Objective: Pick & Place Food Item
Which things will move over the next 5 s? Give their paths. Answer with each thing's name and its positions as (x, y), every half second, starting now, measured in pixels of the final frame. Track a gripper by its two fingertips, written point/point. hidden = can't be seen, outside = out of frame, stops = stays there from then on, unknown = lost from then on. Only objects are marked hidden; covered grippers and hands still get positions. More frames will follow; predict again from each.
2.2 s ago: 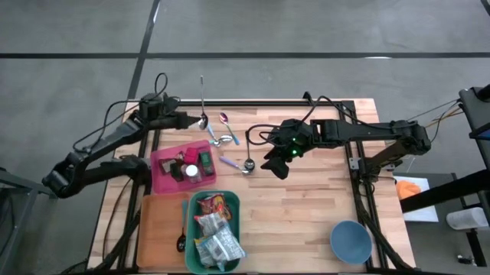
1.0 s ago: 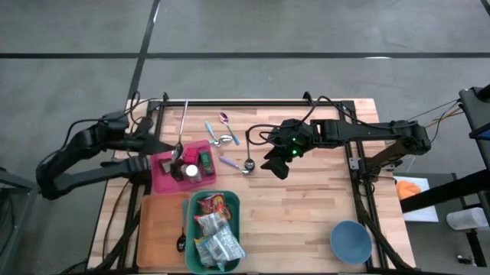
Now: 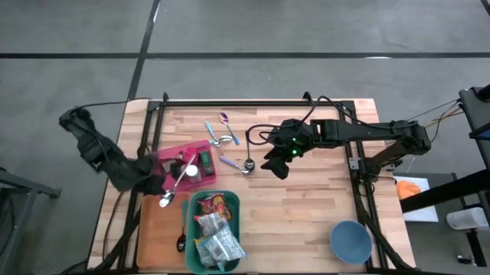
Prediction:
long silver spoon: (176, 184) (162, 199) (162, 214) (165, 219) (167, 222) stops
robot's left gripper: (166, 193)/(166, 193) (152, 209)/(152, 209) (151, 226)/(151, 226) (156, 234)/(156, 234) (156, 236)/(156, 236) (158, 236)/(158, 236) (161, 234)/(161, 234) (164, 231)/(164, 231) (164, 232)/(164, 232) (161, 229)/(166, 233) (159, 222)/(166, 225)

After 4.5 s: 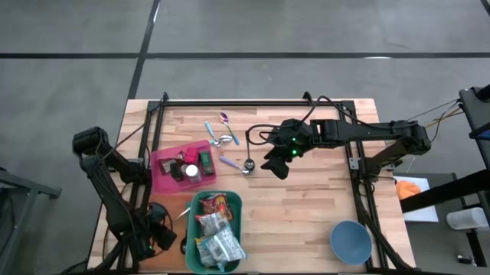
robot's left gripper: (161, 229)/(166, 233) (159, 222)/(166, 225) (171, 184)/(177, 187) (193, 152)/(201, 158) (202, 138)/(210, 150) (214, 132)/(220, 144) (215, 137)/(221, 148) (215, 131)/(221, 142) (216, 126)/(223, 137) (214, 129)/(221, 138) (210, 129)/(217, 139)

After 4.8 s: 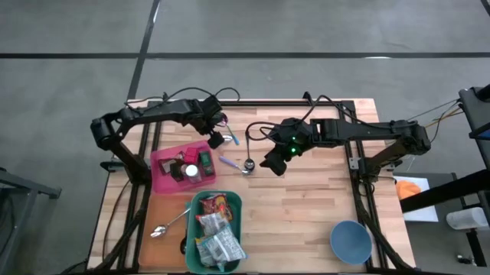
robot's left gripper: (212, 130)/(219, 140) (209, 129)/(217, 138) (200, 132)/(212, 135) (203, 139)/(216, 139) (207, 135)/(221, 135) stops

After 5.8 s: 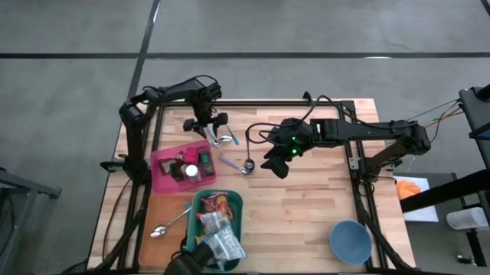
spoon with light blue handle: (213, 134) (213, 134) (213, 134) (213, 134) (213, 134) (213, 134) (213, 134) (213, 134) (213, 131) (204, 131) (192, 133)
robot's left gripper: (206, 139)/(216, 137) (210, 127)/(220, 128) (207, 132)/(217, 131) (209, 132)/(219, 130) (208, 132)/(218, 129) (208, 135)/(217, 132) (210, 134)/(217, 133) (214, 134)/(215, 134) (214, 130)/(215, 130) (212, 115)/(213, 115) (196, 118)/(197, 118)
robot's right gripper: (261, 167)/(264, 158) (261, 166)/(264, 158) (260, 162)/(264, 154) (260, 158)/(264, 149) (260, 157)/(265, 149) (260, 155)/(265, 147) (261, 155)/(266, 147) (261, 155)/(266, 147) (261, 155)/(266, 147) (261, 156)/(266, 148) (259, 162)/(263, 154)

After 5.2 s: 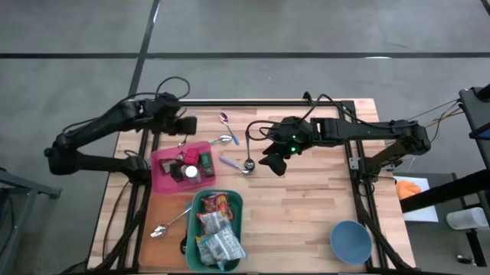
spoon with light blue handle: (186, 134) (162, 165) (162, 190) (166, 210) (171, 215) (172, 216) (172, 213) stops
robot's left gripper: (190, 129)/(190, 129) (171, 164)/(172, 164) (163, 186)/(163, 186) (169, 210)/(170, 211) (173, 210)/(174, 211) (173, 208)/(177, 210) (172, 209)/(180, 213) (170, 194)/(179, 198) (183, 173)/(191, 177) (206, 146)/(211, 154) (212, 136)/(218, 145)

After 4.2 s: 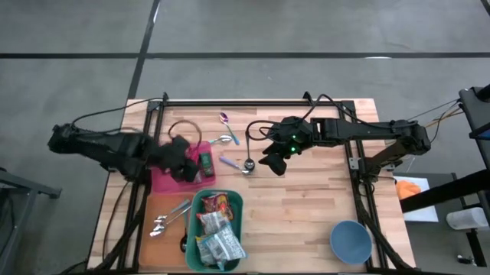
robot's left gripper: (194, 162)/(201, 168) (208, 139)/(213, 147) (216, 135)/(221, 144) (217, 134)/(222, 143) (218, 132)/(222, 141) (213, 136)/(217, 144) (217, 132)/(225, 139) (214, 131)/(221, 138) (216, 135)/(222, 144) stops

